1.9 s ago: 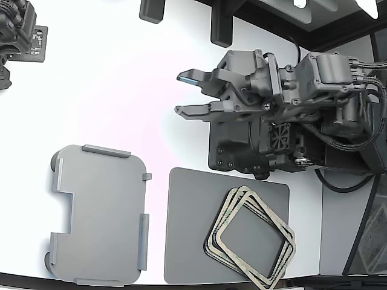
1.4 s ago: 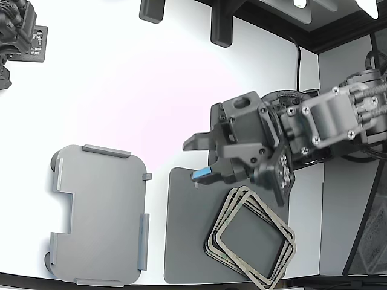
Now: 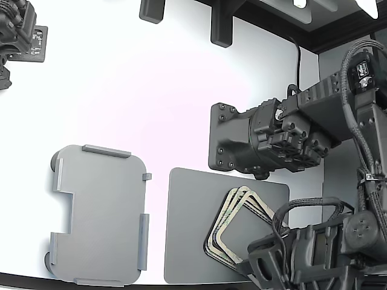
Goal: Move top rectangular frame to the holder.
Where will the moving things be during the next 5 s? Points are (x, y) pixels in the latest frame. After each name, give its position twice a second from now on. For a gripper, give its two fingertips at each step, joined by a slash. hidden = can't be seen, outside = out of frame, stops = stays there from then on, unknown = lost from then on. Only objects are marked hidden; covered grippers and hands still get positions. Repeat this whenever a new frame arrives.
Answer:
beige rectangular frame: (256, 241) (256, 241) (256, 241) (256, 241) (256, 241) (256, 241) (256, 241) (256, 241) (260, 238) (261, 242) (254, 258)
robot gripper: (243, 289)/(236, 266) (250, 289)/(244, 278) (254, 289)/(250, 286) (257, 289)/(253, 288) (258, 289)/(255, 286) (256, 289)/(253, 282) (255, 289)/(252, 281) (255, 289)/(252, 280) (253, 284)/(251, 279) (255, 287)/(254, 284) (243, 289)/(242, 288)

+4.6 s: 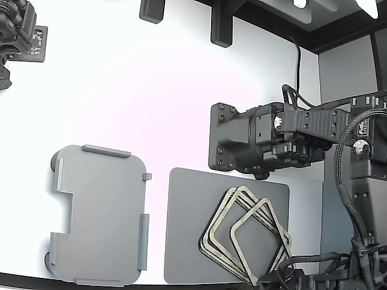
beige rectangular frame: (261, 243) (252, 263) (215, 279) (179, 268) (153, 246) (115, 225) (103, 216) stops
robot gripper: (256, 289)/(255, 286) (238, 289)/(237, 289) (201, 282)/(200, 279) (172, 233)/(172, 229) (157, 190)/(155, 193) (145, 179)/(141, 184) (140, 188)/(137, 191) (139, 191)/(136, 194) stops

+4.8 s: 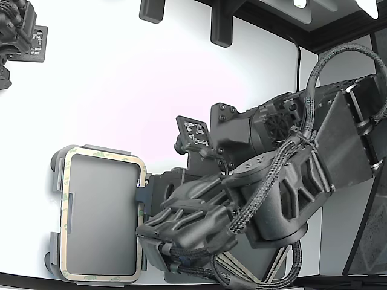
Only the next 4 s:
robot gripper: (138, 191)/(135, 195) (138, 191)/(135, 195) (138, 192)/(135, 195) (138, 192)/(135, 196) (138, 192)/(135, 196) (138, 192)/(135, 195) (138, 192)/(135, 195) (143, 175)/(128, 186) (148, 100)/(131, 116)

